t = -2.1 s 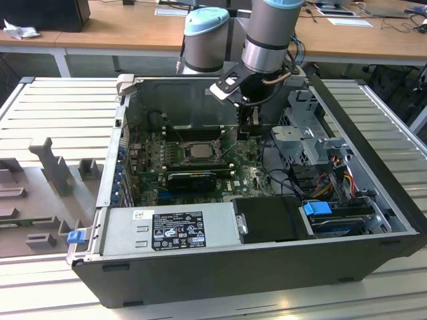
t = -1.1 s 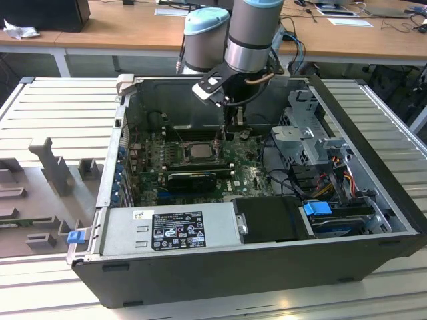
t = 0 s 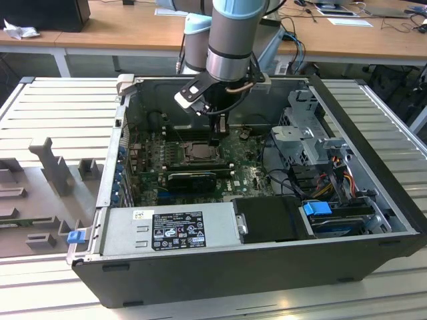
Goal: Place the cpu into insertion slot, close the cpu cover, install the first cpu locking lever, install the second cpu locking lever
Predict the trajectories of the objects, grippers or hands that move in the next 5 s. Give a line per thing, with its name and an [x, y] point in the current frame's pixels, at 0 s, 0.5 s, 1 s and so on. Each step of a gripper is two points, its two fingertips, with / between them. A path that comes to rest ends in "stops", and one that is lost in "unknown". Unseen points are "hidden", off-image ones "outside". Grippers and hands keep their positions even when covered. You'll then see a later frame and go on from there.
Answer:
gripper: [214, 145]/[214, 145] [209, 146]/[209, 146] [206, 146]/[206, 146] [201, 146]/[201, 146] [198, 147]/[198, 146] [198, 144]/[198, 144] [198, 140]/[198, 140] [198, 133]/[198, 133] [198, 128]/[198, 128] stops

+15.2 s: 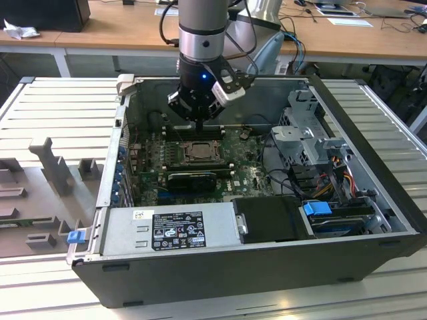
metal CPU locking lever: [177, 133] [177, 133] [177, 133] [177, 133] [177, 133] [178, 133] [179, 133] [183, 132] [191, 134] [197, 136] [197, 136]
gripper: [199, 134]/[198, 134] [190, 133]/[190, 133] [175, 133]/[175, 134] [165, 133]/[165, 133] [164, 128]/[163, 128] [166, 125]/[166, 125] [171, 125]/[170, 125] [176, 125]/[176, 125] [184, 125]/[184, 125] [195, 125]/[195, 125] [196, 127]/[195, 127]

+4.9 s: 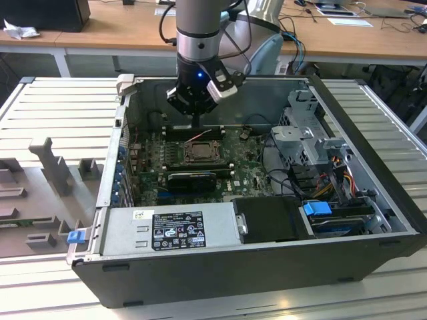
gripper: [195, 126]/[195, 126] [196, 130]/[195, 130] [199, 132]/[199, 132] [199, 132]/[199, 132] [202, 133]/[202, 133] [205, 134]/[205, 134] [206, 135]/[205, 136] stops

